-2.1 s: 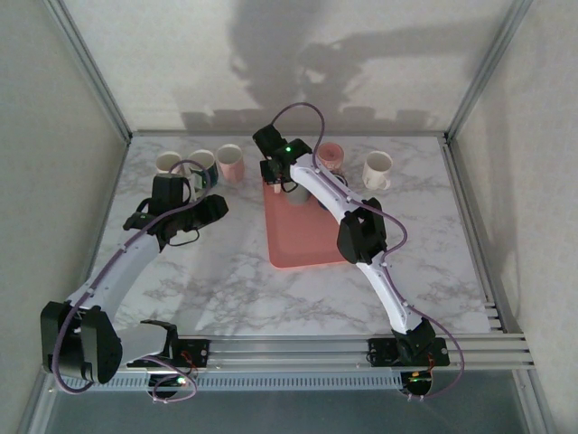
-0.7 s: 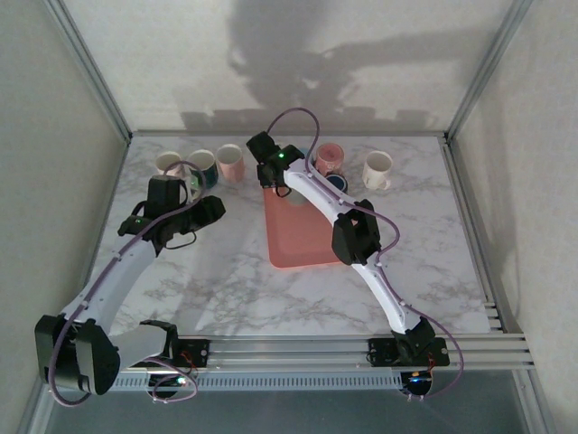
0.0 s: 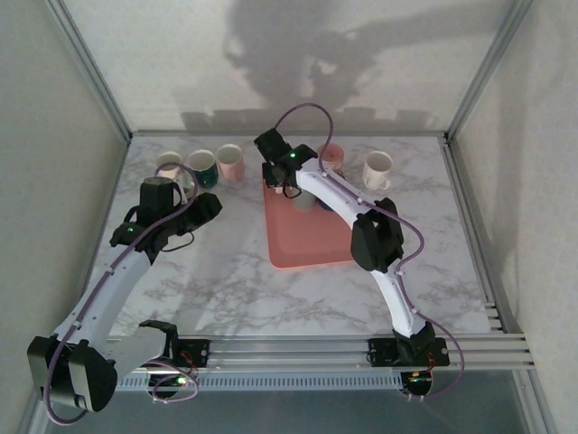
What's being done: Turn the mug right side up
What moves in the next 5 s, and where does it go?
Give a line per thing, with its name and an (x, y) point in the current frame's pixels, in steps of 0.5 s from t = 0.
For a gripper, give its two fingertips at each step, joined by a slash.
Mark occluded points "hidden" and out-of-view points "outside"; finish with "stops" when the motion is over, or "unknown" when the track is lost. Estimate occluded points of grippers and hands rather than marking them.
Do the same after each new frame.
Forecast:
iridescent pink mug: (275, 168) (275, 160) (269, 147) (265, 143) (262, 133) (259, 128) (255, 133) (253, 133) (254, 132) (255, 134) (249, 144)
robot's left gripper: (207, 210)/(218, 203) (209, 208)/(220, 200) (216, 203)/(222, 194) (218, 195)/(219, 187) (233, 192)/(233, 186) (241, 178)/(239, 175) (251, 166)/(249, 164) (258, 161)/(257, 160) (257, 161)/(257, 161) (255, 159)/(257, 158) (240, 160)/(244, 159)
robot's right gripper: (276, 176)/(282, 176) (274, 169)/(280, 169) (273, 164)/(279, 164) (276, 165)/(280, 166) (274, 157)/(276, 158) (274, 154)/(275, 155) (270, 159)/(271, 159) (268, 160)/(270, 160) (268, 159)/(271, 159) (280, 159)/(290, 159) (300, 166)/(318, 163)

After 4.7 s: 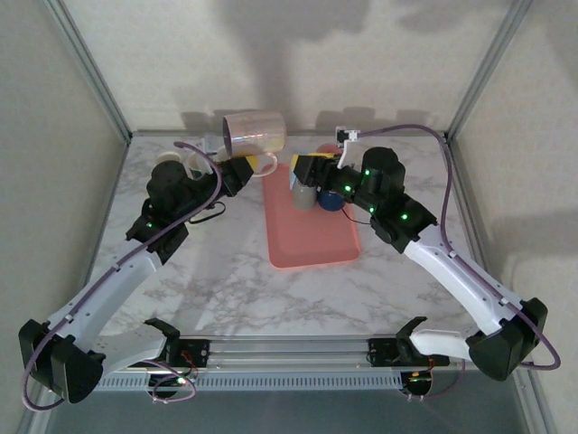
iridescent pink mug: (255, 134) (243, 153) (232, 173) (224, 186) (218, 193) stops
robot's left gripper: (251, 159)/(254, 158) (228, 176)/(234, 175) (221, 201)/(226, 201) (217, 208)/(223, 208) (212, 209)/(217, 209) (213, 210)/(218, 210) (209, 207)/(223, 206) (212, 201)/(227, 198) (228, 204)/(241, 203) stops
robot's right gripper: (294, 158)/(309, 157) (302, 172)/(321, 168) (309, 171)/(324, 175) (311, 169)/(325, 176) (310, 170)/(323, 177) (308, 173)/(322, 180) (311, 172)/(325, 179) (327, 188)/(343, 192) (342, 188)/(358, 192) (340, 178)/(354, 183) (339, 184)/(348, 188)

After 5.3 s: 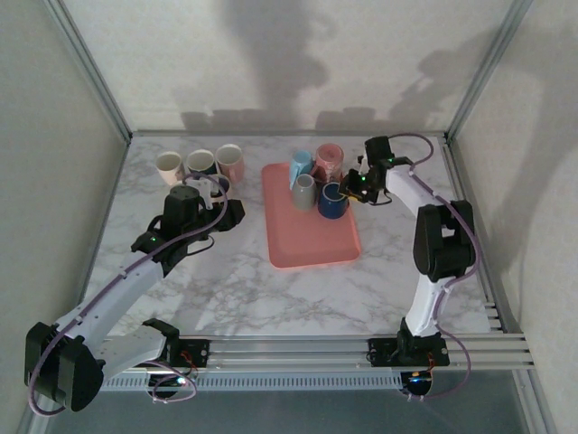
dark blue mug: (333, 200) (327, 224) (326, 228) (326, 228) (327, 230) (335, 237) stops
robot's left gripper: (229, 207)/(241, 205) (231, 209)/(243, 206) (252, 219)/(264, 217) (254, 221)/(266, 219) (255, 222)/(266, 220) (257, 225)/(269, 223) (259, 223)/(271, 222) (263, 224)/(275, 229) stops
robot's right gripper: (342, 193)/(349, 196) (337, 213)/(349, 217) (334, 212)/(346, 213) (329, 209)/(343, 210) (329, 210)/(343, 210) (348, 224)/(364, 226) (349, 189)/(363, 180) (361, 237)/(365, 218) (358, 247)/(358, 231) (353, 247)/(354, 236) (353, 242)/(353, 238)

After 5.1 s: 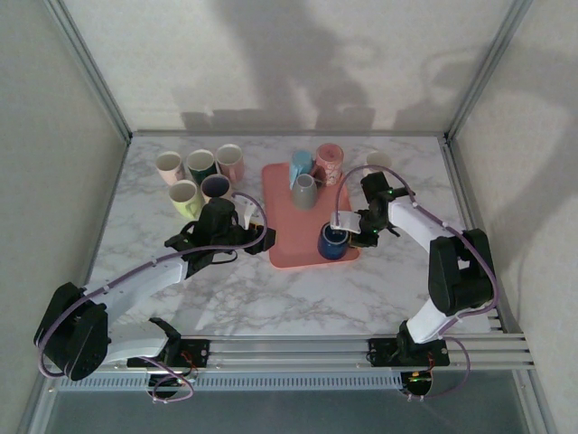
dark blue mug: (334, 240) (329, 221) (328, 189) (325, 168) (321, 157) (312, 154) (301, 157) (294, 157) (290, 158) (286, 160) (273, 165)
robot's left gripper: (264, 228)/(276, 233) (263, 225)/(275, 229) (258, 214)/(269, 216) (250, 210)/(262, 212) (264, 207)/(273, 205) (276, 196)/(280, 193) (287, 191)/(288, 187) (289, 185)/(290, 183) (289, 182)/(289, 182) (286, 185)/(286, 184) (270, 187)/(272, 187)
robot's right gripper: (352, 242)/(352, 238) (342, 230)/(343, 227) (339, 207)/(341, 206) (331, 190)/(333, 191) (325, 178)/(326, 179) (317, 175)/(317, 176) (306, 181)/(306, 181) (298, 185)/(298, 185) (296, 181)/(297, 181) (293, 184)/(297, 187) (314, 193)/(324, 192)

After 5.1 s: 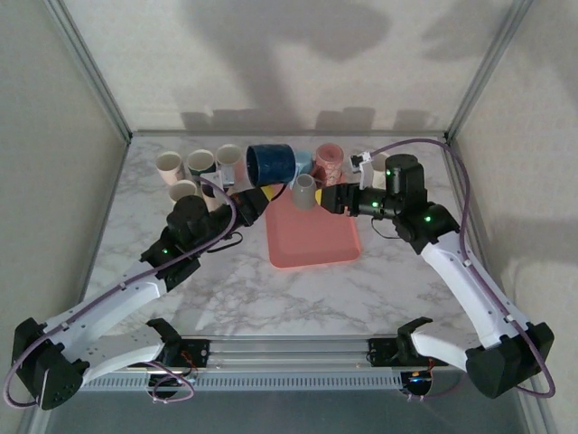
dark blue mug: (271, 165) (253, 180) (248, 196) (248, 203) (246, 207) stops
robot's left gripper: (268, 189)/(269, 188) (245, 198)/(248, 197) (242, 215)/(245, 215) (242, 221)/(245, 221) (238, 220)/(240, 221) (239, 223)/(241, 224) (237, 223)/(245, 224) (231, 218)/(246, 220) (234, 216)/(249, 217) stops
robot's right gripper: (317, 195)/(327, 194) (327, 201)/(340, 200) (327, 204)/(342, 202) (325, 210)/(339, 208) (323, 214)/(338, 213) (321, 213)/(336, 213) (321, 213)/(336, 213) (329, 209)/(349, 207) (329, 186)/(348, 186) (313, 178)/(333, 182) (310, 176)/(331, 184)

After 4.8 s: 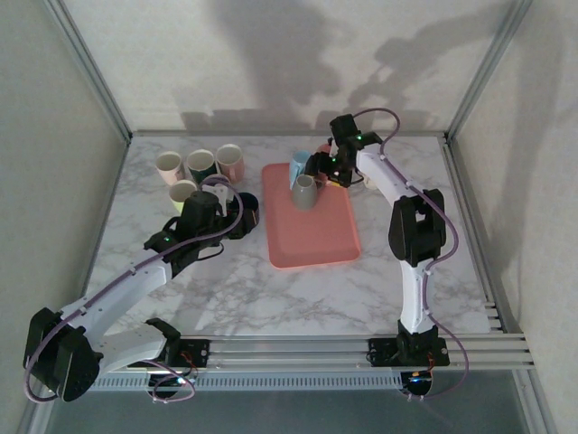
gray mug: (304, 193) (305, 197) (307, 201) (308, 207) (310, 212) (311, 214) (311, 214) (310, 216) (308, 208) (303, 190) (298, 169)
robot's left gripper: (238, 216)/(251, 215) (238, 218)/(250, 216) (238, 218)/(250, 217) (237, 221)/(249, 219) (239, 219)/(250, 218) (241, 220)/(252, 219) (241, 221)/(252, 220) (242, 222)/(254, 221) (244, 222)/(255, 221) (250, 220)/(260, 218) (257, 214)/(263, 211)
robot's right gripper: (310, 175)/(331, 182) (309, 177)/(330, 186) (313, 197)/(335, 204) (325, 199)/(343, 190) (333, 215)/(337, 194) (331, 212)/(331, 196) (326, 213)/(324, 201) (326, 214)/(326, 211) (326, 213)/(326, 210) (320, 203)/(322, 201) (307, 184)/(309, 184)

